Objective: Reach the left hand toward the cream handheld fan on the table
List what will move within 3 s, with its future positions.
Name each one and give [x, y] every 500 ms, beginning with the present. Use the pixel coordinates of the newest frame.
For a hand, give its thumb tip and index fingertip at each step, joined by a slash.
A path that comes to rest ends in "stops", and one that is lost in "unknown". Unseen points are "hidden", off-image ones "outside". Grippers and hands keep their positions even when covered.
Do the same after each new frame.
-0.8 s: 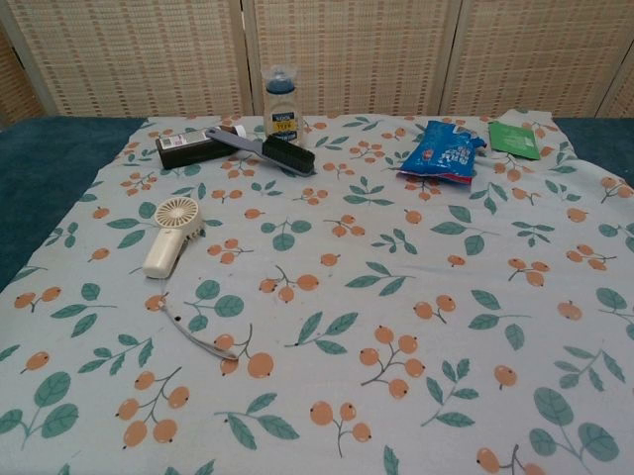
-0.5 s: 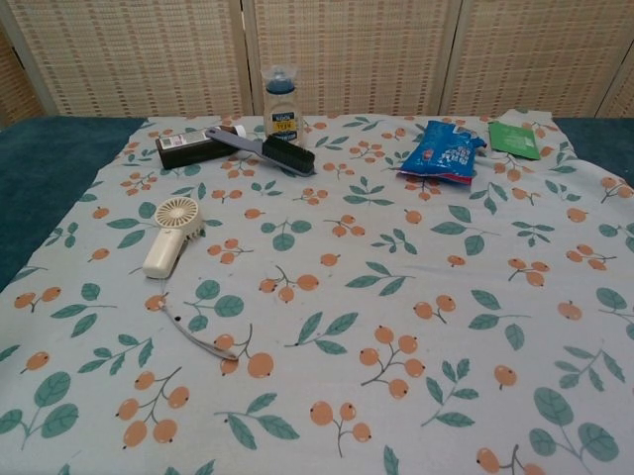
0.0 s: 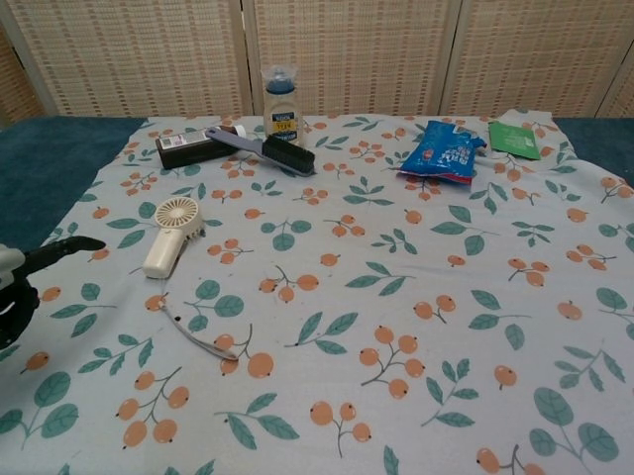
left robot hand: [33, 291]/[104, 244] [84, 273]/[145, 235] [118, 261]/[173, 228] [116, 260]/[170, 228] [112, 262]/[166, 230] [111, 265]/[166, 231] [82, 223]/[137, 187]

